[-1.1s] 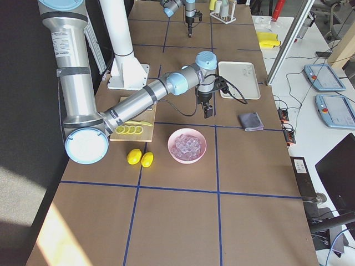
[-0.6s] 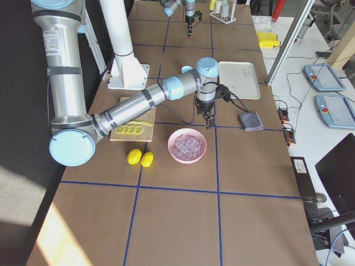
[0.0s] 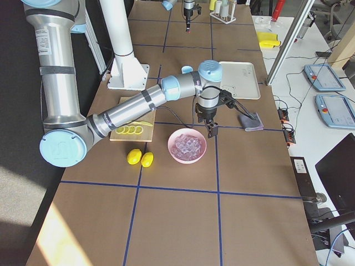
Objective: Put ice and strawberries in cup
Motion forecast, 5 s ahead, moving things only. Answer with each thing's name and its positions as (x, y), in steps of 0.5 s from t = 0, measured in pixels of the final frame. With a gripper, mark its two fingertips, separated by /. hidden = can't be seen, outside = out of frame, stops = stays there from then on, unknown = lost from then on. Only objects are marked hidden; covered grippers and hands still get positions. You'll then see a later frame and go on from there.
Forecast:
red strawberry: (187, 31) (189, 36) (192, 44) (191, 54) (190, 60) (189, 64) (188, 68) hidden hidden hidden hidden
robot's left gripper: (187, 31)/(187, 32) (190, 30)/(190, 32) (189, 43)/(190, 44) (189, 53)/(190, 54) (189, 61)/(190, 62) (186, 65)/(187, 67) (185, 64)/(188, 68) (190, 52)/(192, 58) (196, 31)/(196, 39) (200, 13)/(197, 21) (200, 4)/(198, 12)
robot's right gripper: (201, 124)/(210, 138) (201, 142)/(210, 158) (201, 150)/(208, 167) (202, 155)/(209, 173) (201, 154)/(206, 173) (202, 153)/(206, 172) (202, 154)/(206, 173) (201, 156)/(205, 175) (201, 160)/(206, 179) stops

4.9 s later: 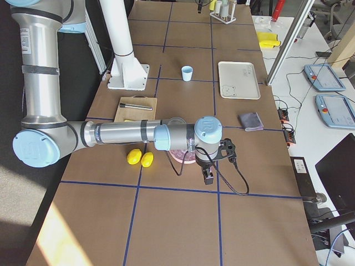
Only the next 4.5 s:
robot's left gripper: (201, 6)/(198, 14) outside/(196, 5) outside/(197, 3) outside/(196, 2) outside stops

